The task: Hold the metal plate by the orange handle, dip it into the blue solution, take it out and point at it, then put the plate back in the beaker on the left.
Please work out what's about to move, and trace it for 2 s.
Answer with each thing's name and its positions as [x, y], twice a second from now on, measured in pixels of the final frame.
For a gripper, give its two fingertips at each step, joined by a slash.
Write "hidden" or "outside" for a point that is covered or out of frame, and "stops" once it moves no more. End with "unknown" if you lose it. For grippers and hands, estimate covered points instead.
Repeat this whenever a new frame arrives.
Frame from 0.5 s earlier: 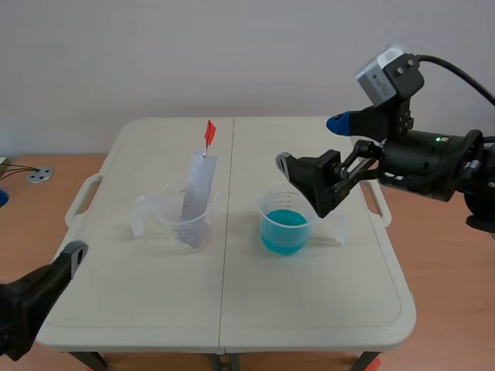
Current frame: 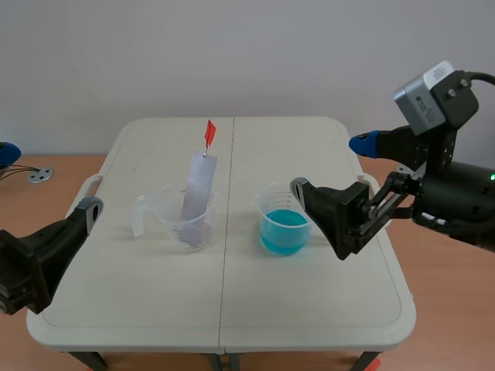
robot's left gripper: [15, 158]/[90, 200] [21, 161]/[93, 204] [39, 164]/[109, 211] stops
robot's right gripper: [305, 180]/[359, 146] [315, 203]/[379, 164] [324, 206]/[393, 165] stops

